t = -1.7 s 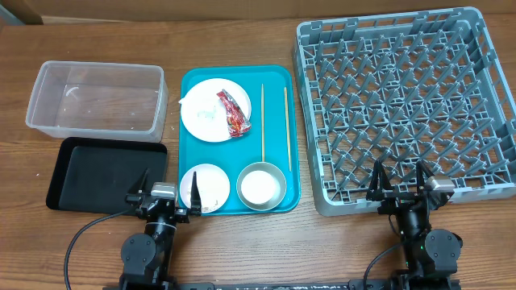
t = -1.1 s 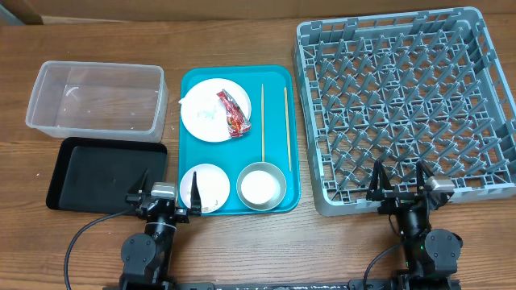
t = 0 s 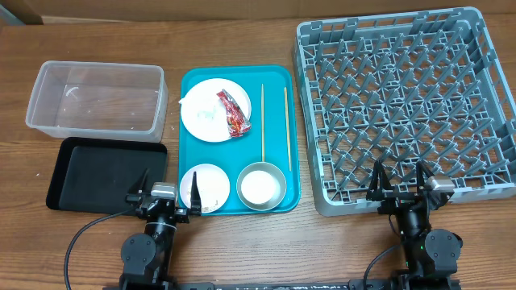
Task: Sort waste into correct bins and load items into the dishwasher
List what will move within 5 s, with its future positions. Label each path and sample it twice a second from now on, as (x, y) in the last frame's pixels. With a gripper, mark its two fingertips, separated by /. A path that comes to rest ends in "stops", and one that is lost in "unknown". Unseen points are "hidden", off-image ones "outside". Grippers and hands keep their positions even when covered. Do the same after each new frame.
robot's left gripper: (149, 169)/(193, 173) (149, 169)/(193, 173) (149, 169)/(193, 173) (149, 169)/(193, 173) (149, 169)/(193, 173) (149, 169)/(193, 173) (149, 169)/(193, 173) (149, 169)/(193, 173) (149, 169)/(193, 173) (141, 168)/(186, 171) (134, 166)/(181, 167)

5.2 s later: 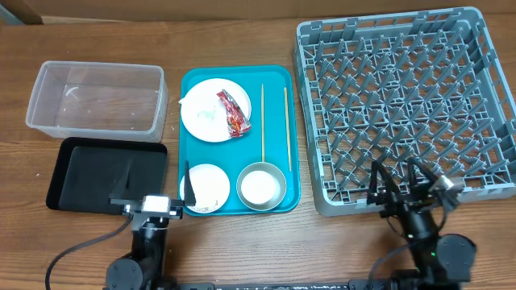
white cup: (258, 187) (258, 187) (258, 187) (258, 187) (261, 166) (262, 128) (260, 112) (257, 113) (249, 117) (320, 116) (346, 160)
robot's left gripper: (132, 157)/(185, 162) (165, 93)/(212, 116) (231, 127)/(254, 135) (242, 175)/(259, 180) (247, 179)/(247, 179) (244, 117)/(244, 117) (250, 118)/(250, 118) (250, 117)/(250, 117) (251, 119)/(250, 116) (249, 126)/(253, 119) (248, 121)/(254, 117)
robot's right gripper: (376, 161)/(409, 157) (390, 115)/(429, 128) (360, 122)/(392, 136) (362, 123)/(394, 138) (362, 123)/(395, 138) (321, 123)/(346, 121) (260, 122)/(283, 107) (258, 123)/(271, 108) (259, 124)/(267, 111) (326, 109)/(341, 110) (354, 163)/(379, 173)

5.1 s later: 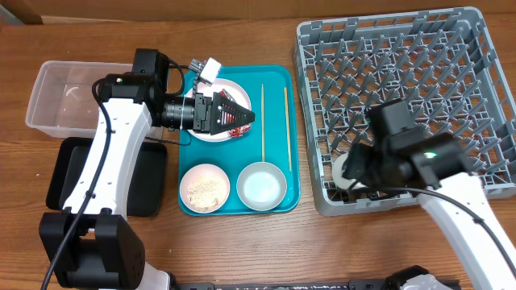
white cup: (347, 172) (343, 182) stops
red wrapper: (234, 114) (234, 114) (234, 114) (234, 114) (234, 114) (234, 114) (234, 114) (237, 118) (235, 114) (159, 110) hidden
white plate: (215, 110) (215, 110) (215, 110) (215, 110) (215, 110) (215, 110) (215, 110) (211, 120) (214, 118) stops
robot's left gripper: (248, 121)/(254, 117) (243, 123)/(254, 118) (203, 100)/(234, 97) (194, 107)/(217, 107) (201, 100)/(201, 100) (127, 97)/(155, 87) (209, 87)/(239, 83) (245, 115)/(246, 115) (244, 109)/(244, 109) (152, 95)/(152, 95) (140, 115)/(160, 108)
robot's right gripper: (346, 168)/(371, 177) (334, 160)/(365, 173) (350, 107)/(389, 128) (343, 116)/(383, 137) (343, 117)/(383, 138) (343, 116)/(383, 136) (342, 115)/(382, 135) (342, 115)/(382, 136) stops

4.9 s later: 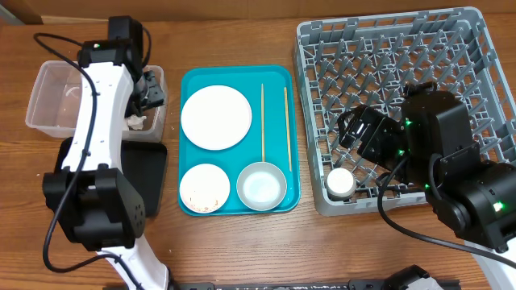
pinkish white bowl: (205, 188) (205, 188) (205, 188) (203, 188) (187, 180) (165, 168) (148, 161) (130, 151) (134, 158) (152, 162) (202, 182)
rice: (205, 195) (205, 195) (205, 195) (204, 196) (187, 186) (164, 176) (139, 184) (132, 185) (131, 184) stops
robot's left gripper: (134, 111)/(154, 104) (202, 142)/(222, 142) (219, 187)/(232, 188) (222, 197)/(233, 198) (214, 197)/(214, 197) (184, 156)/(185, 156) (153, 154)/(153, 154) (132, 149)/(132, 149) (136, 153)/(136, 153) (160, 154)/(160, 153) (225, 181)/(226, 181)

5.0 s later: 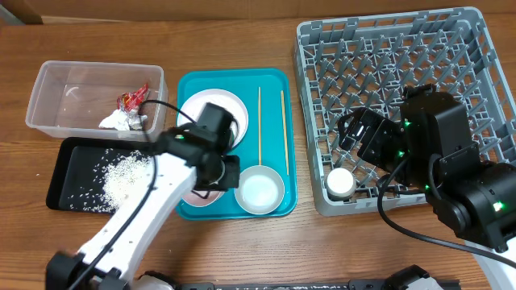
pinkish white bowl: (202, 182) (211, 174) stops
robot's left gripper: (225, 181)/(226, 181) (202, 177)/(236, 176) (170, 140)/(223, 137) (147, 95)/(203, 90) (100, 136)/(154, 129) (108, 174)/(153, 163) (115, 178)/(158, 168) stops
robot's right gripper: (341, 121)/(382, 142) (342, 123)/(382, 143) (342, 123)/(382, 143) (342, 123)/(382, 143) (342, 123)/(382, 143) (342, 123)/(382, 143) (342, 123)/(382, 143) (338, 113)/(375, 133) (268, 136)/(291, 138) (251, 135)/(270, 135) (267, 141)/(267, 141)

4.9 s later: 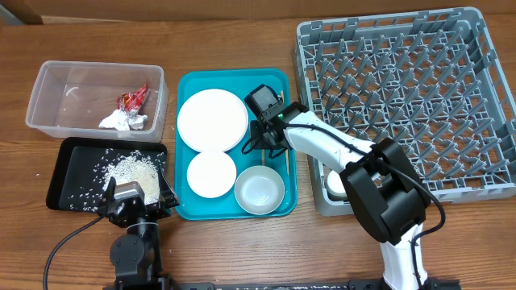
wooden chopstick: (262, 127) (292, 101) (319, 81) hidden hidden hidden hidden hidden hidden hidden hidden
wooden chopstick: (285, 132) (285, 132) (285, 132) (285, 132) (285, 132) (285, 132) (285, 132) (285, 132) (283, 133) (290, 129) (304, 123)
robot's right gripper: (263, 139)/(266, 139) (269, 116)/(270, 116) (322, 84)/(322, 84) (303, 97)/(325, 94) (269, 111)/(288, 107) (276, 141)/(292, 139) (273, 143)/(283, 143) (272, 139)/(283, 137) (275, 133)/(287, 130) (274, 141)/(277, 140) (275, 105)/(275, 105)

